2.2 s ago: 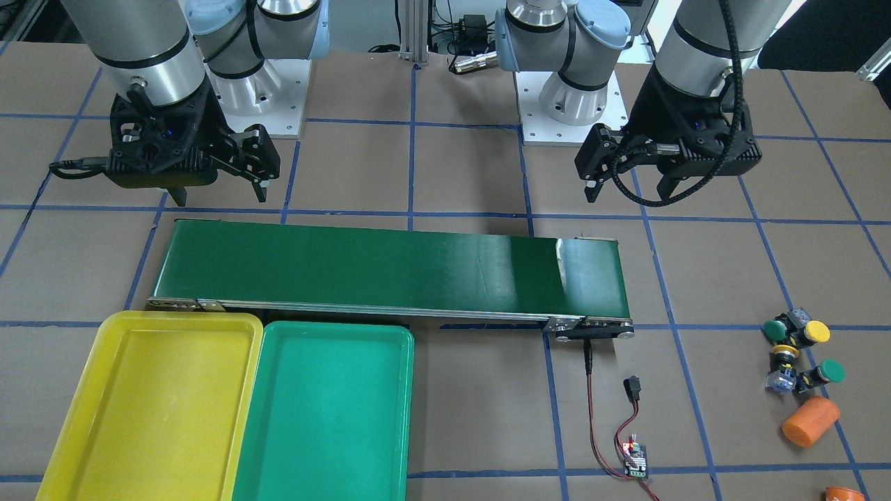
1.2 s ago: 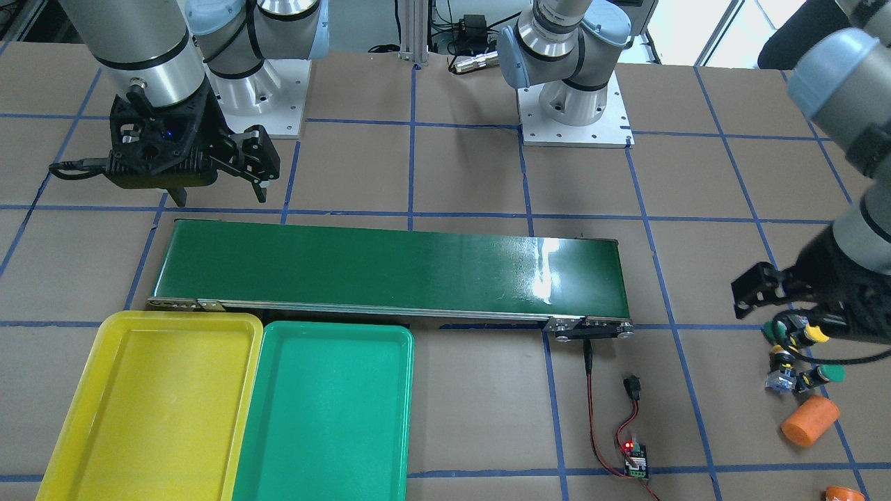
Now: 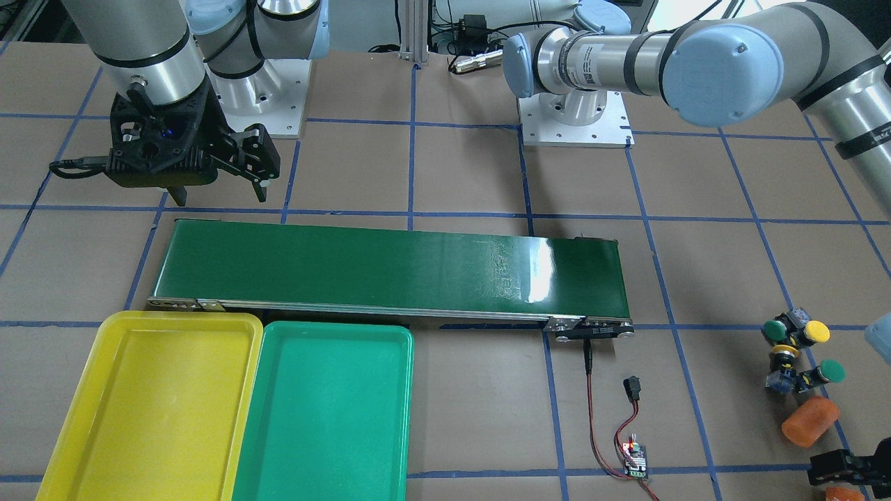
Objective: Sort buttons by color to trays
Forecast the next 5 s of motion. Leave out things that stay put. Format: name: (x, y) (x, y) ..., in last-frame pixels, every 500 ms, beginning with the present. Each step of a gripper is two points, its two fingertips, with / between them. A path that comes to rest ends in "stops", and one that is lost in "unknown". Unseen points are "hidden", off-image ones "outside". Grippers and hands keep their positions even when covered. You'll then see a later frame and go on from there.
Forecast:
orange cylinder with white print: (845, 498) hidden hidden hidden (677, 365) (619, 299) (588, 281) (560, 272) (547, 261) (538, 261) (529, 262)
robot's left gripper: (865, 500)/(808, 488) outside outside/(801, 496) (771, 448)/(747, 423) (694, 359)/(674, 329) (629, 294)/(611, 268) (594, 280)/(579, 256) (575, 277)/(558, 250) (610, 287)/(581, 248) (779, 355)/(725, 328) (831, 410)/(776, 393)

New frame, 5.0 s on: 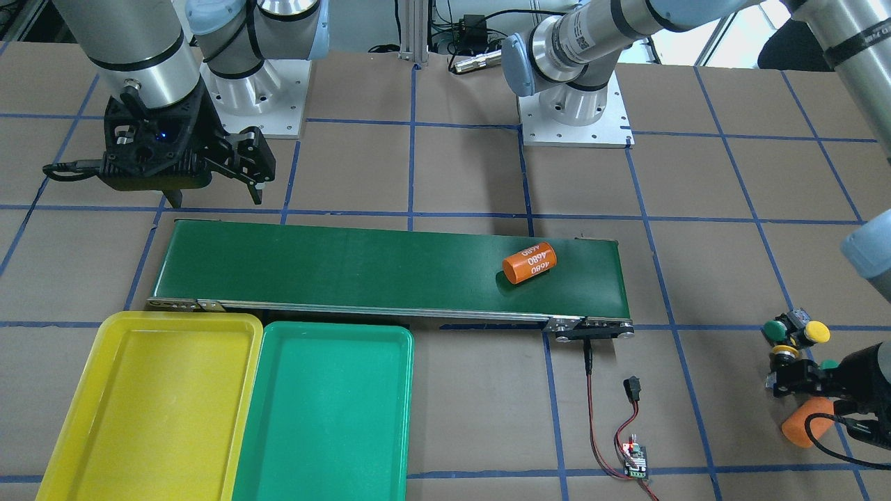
orange cylinder with white print: (529, 262) (520, 262) (511, 262) (500, 262) (489, 261) (480, 261) (470, 260) (460, 260) (451, 260) (440, 260) (430, 259)
plain orange cylinder: (810, 420) (810, 420) (810, 420) (806, 419) (778, 397) (724, 353) (670, 311) (622, 293) (575, 275) (559, 271) (548, 269)
robot's left gripper: (831, 410)/(776, 393) (829, 423)/(776, 409) (831, 429)/(779, 413) (814, 419)/(784, 410) (804, 406)/(777, 397) (762, 366)/(733, 355) (674, 304)/(646, 294) (610, 283)/(582, 277) (584, 270)/(559, 258) (577, 279)/(557, 261) (565, 280)/(543, 255)
robot's right gripper: (255, 198)/(181, 201) (257, 200)/(184, 204) (266, 198)/(198, 202) (284, 220)/(226, 224) (288, 229)/(235, 234) (255, 236)/(203, 253) (174, 239)/(123, 269) (117, 248)/(71, 285) (95, 261)/(51, 304) (124, 254)/(86, 301) (207, 225)/(189, 271)

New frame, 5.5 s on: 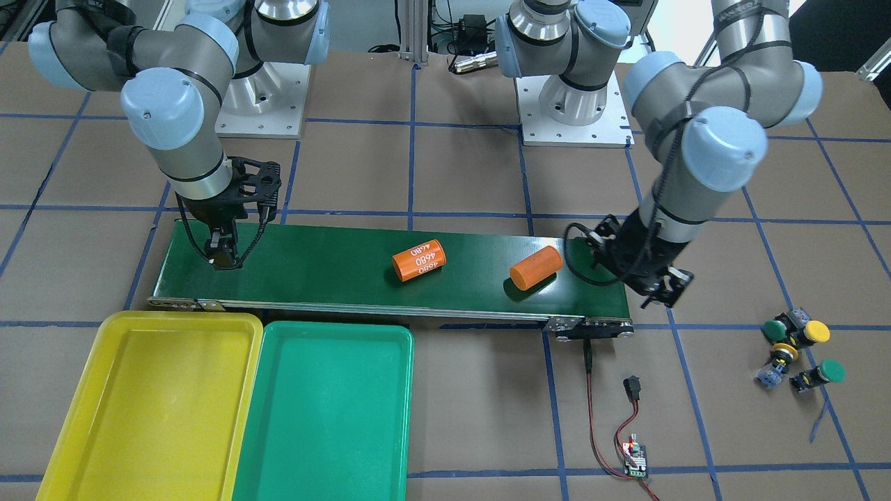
orange cylinder with white print: (419, 259) (409, 258) (399, 258) (390, 257) (380, 257) (371, 257) (362, 257) (352, 256) (343, 256) (335, 256) (326, 256)
plain orange cylinder: (536, 267) (526, 266) (515, 265) (505, 264) (496, 264) (487, 264) (478, 264) (469, 263) (461, 263) (452, 262) (444, 262)
yellow push button: (777, 366) (777, 366) (777, 366) (777, 366) (777, 366) (773, 363) (767, 357) (762, 352) (733, 331) (695, 303) (657, 276)
robot's left gripper: (643, 303)/(598, 268) (744, 333)/(689, 309) (768, 354)/(717, 333) (798, 377)/(745, 350) (786, 384)/(739, 352) (789, 381)/(743, 351) (775, 377)/(749, 359) (758, 363)/(742, 352) (721, 335)/(705, 322) (682, 307)/(668, 293) (638, 284)/(625, 269)
robot's right gripper: (240, 219)/(234, 264) (245, 222)/(241, 267) (245, 233)/(240, 278) stops

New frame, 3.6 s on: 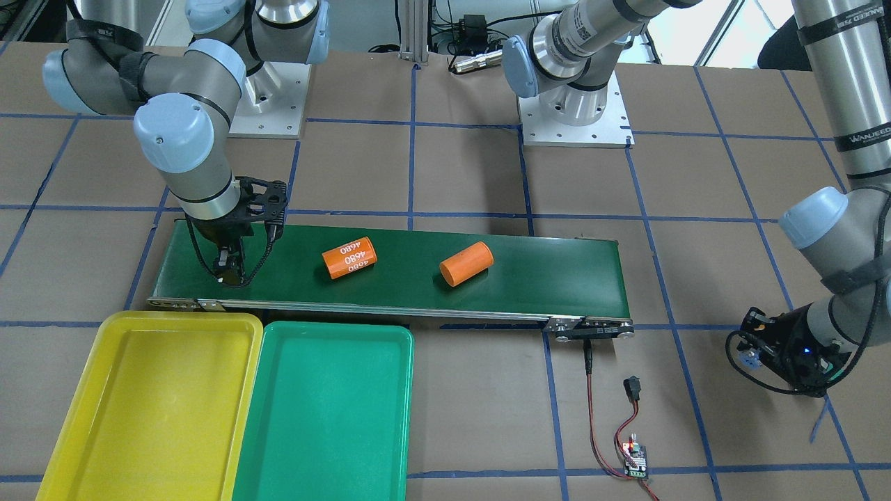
orange cylinder with white print: (349, 256) (341, 256) (332, 256) (323, 256) (313, 255) (304, 255) (295, 255) (286, 254) (277, 254) (267, 253) (257, 252)
plain orange cylinder: (466, 263) (458, 263) (450, 262) (441, 262) (432, 262) (422, 262) (413, 262) (403, 261) (395, 260) (385, 260) (376, 259)
yellow push button: (760, 351) (722, 323) (684, 295) (644, 273) (600, 266) (571, 263) (564, 267) (558, 268) (552, 266) (544, 266) (534, 266)
robot's left gripper: (753, 357)/(737, 345) (708, 325)/(693, 312) (670, 299)/(656, 286) (622, 279)/(610, 264) (589, 271)/(580, 256) (568, 274)/(560, 258) (562, 280)/(555, 264) (564, 284)/(552, 263) (597, 299)/(574, 266) (655, 316)/(626, 283) (708, 329)/(675, 298)

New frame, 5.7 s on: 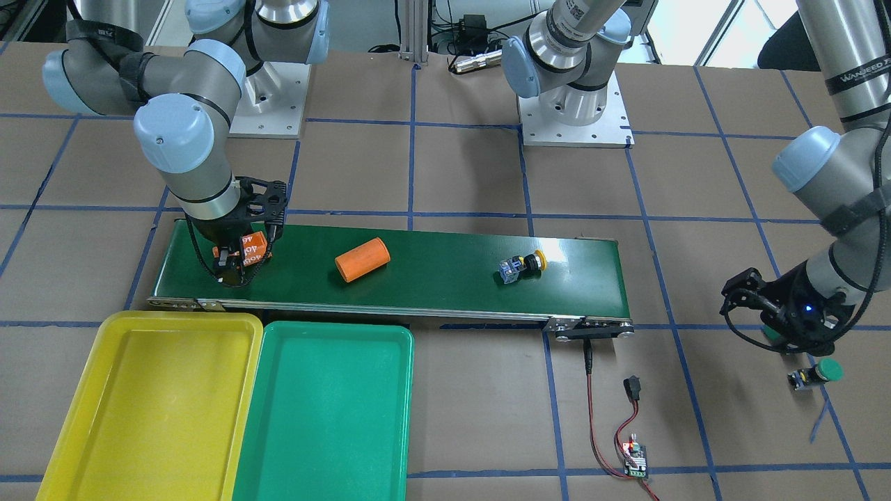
orange cylinder with white print: (241, 252) (233, 257) (224, 262) (215, 266) (204, 265) (194, 265) (183, 264) (173, 263) (163, 262) (151, 265) (131, 274)
plain orange cylinder: (362, 259) (352, 258) (342, 258) (332, 257) (322, 257) (312, 256) (302, 256) (293, 256) (283, 255) (274, 255) (266, 254)
yellow push button: (522, 266) (512, 265) (503, 265) (493, 264) (483, 264) (473, 264) (464, 264) (454, 263) (445, 263) (436, 263) (427, 261)
green push button: (816, 374) (816, 374) (816, 374) (816, 375) (815, 375) (815, 376) (727, 336) (625, 289) (594, 277) (575, 270) (570, 271)
robot's left gripper: (769, 344)/(724, 313) (840, 372)/(783, 344) (851, 372)/(797, 356) (833, 373)/(784, 363) (831, 381)/(797, 376) (823, 385)/(801, 380) (756, 351)/(732, 343) (633, 293)/(611, 284) (581, 263)/(559, 257) (583, 269)/(560, 266) (583, 268)/(560, 265)

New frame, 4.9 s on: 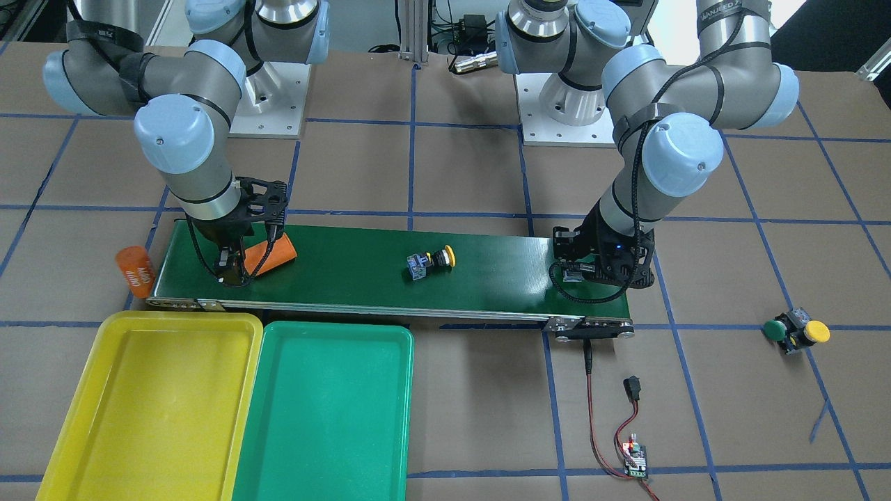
orange cylinder with white print: (136, 271) (118, 282) (99, 292) (91, 296) stops
plain orange cylinder: (269, 255) (258, 254) (247, 252) (238, 253) (229, 255) (220, 258) (210, 260) (201, 259) (192, 259) (183, 259) (174, 258)
yellow push button: (430, 262) (420, 261) (410, 260) (400, 260) (391, 260) (382, 259) (373, 259) (364, 259) (355, 258) (346, 257) (338, 257)
green push button: (575, 271) (558, 271) (542, 270) (519, 271) (500, 271) (493, 270) (484, 270) (475, 269) (466, 269) (457, 269) (448, 267)
robot's left gripper: (585, 268)/(562, 265) (577, 268)/(551, 264) (569, 264)/(519, 259) (541, 260)/(492, 255) (522, 258)/(475, 252) (647, 277)/(600, 281) (779, 297)/(729, 304) (858, 330)/(807, 333) (857, 345)/(810, 348) (840, 343)/(795, 347) (822, 343)/(795, 345)

